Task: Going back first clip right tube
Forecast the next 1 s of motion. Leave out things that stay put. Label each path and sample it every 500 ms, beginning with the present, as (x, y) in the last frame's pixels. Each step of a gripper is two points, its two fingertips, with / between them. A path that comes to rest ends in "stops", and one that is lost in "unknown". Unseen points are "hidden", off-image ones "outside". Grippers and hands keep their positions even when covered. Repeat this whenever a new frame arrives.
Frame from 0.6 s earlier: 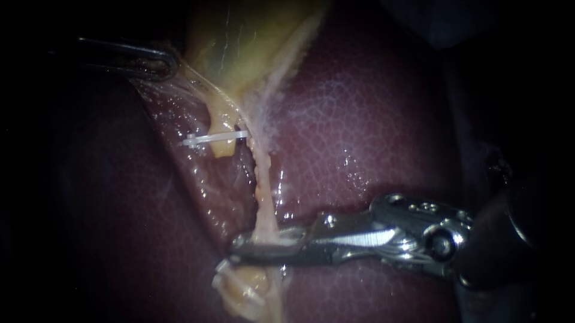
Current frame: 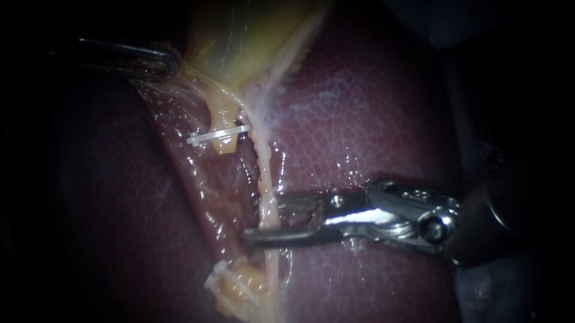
right gripper: (272, 200)/(243, 237) (287, 189)/(281, 242) (341, 154)/(342, 215)

